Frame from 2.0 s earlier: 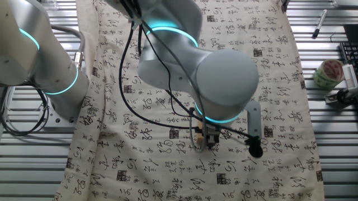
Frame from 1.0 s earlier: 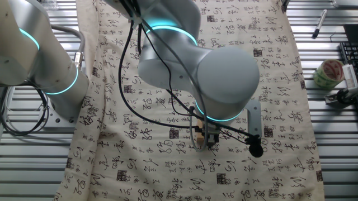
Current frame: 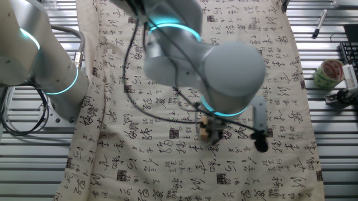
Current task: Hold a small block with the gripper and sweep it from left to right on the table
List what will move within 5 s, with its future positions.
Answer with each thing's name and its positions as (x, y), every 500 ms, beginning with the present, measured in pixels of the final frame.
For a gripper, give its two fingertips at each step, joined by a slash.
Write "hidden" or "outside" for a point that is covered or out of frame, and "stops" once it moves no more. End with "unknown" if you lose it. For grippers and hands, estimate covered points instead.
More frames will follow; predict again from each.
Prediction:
small wooden block: (208, 130) (212, 125) (213, 122) (214, 122) (214, 122) (214, 122) (214, 121) (215, 119) (216, 119) (216, 118) (218, 116)
gripper: (214, 119)/(213, 137) (218, 115)/(217, 132) (219, 114)/(218, 131) (220, 113)/(219, 130) (221, 112)/(219, 129) (221, 112)/(220, 129) (222, 111)/(221, 128) (223, 110)/(221, 127) (224, 109)/(222, 126) (225, 108)/(223, 125) (226, 107)/(224, 124)

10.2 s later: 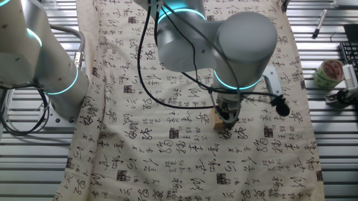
small wooden block: (219, 118) (219, 118) (219, 117) (219, 116) (219, 114) (218, 113) (217, 111) (215, 109) (214, 107) (213, 105) (212, 103)
gripper: (223, 107)/(227, 124) (226, 107)/(226, 124) (225, 107)/(226, 124) (225, 107)/(226, 123) (225, 104)/(225, 120) (224, 102)/(224, 119) (223, 101)/(223, 117) (221, 99)/(221, 115) (220, 97)/(220, 113) (219, 95)/(218, 111) (218, 94)/(217, 109)

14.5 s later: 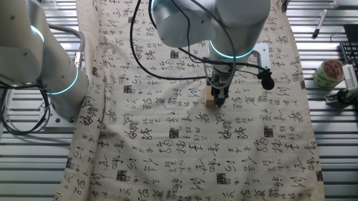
small wooden block: (213, 95) (211, 94) (209, 92) (207, 91) (205, 88) (204, 87) (203, 85) (203, 84) (202, 82) stops
gripper: (217, 86)/(218, 102) (216, 85)/(216, 100) (213, 83)/(214, 98) (211, 81)/(212, 96) (210, 80)/(210, 95) (209, 78)/(209, 93) (208, 76)/(208, 91) (207, 75)/(207, 89) (206, 73)/(206, 87) (205, 71)/(205, 86) (205, 70)/(204, 85)

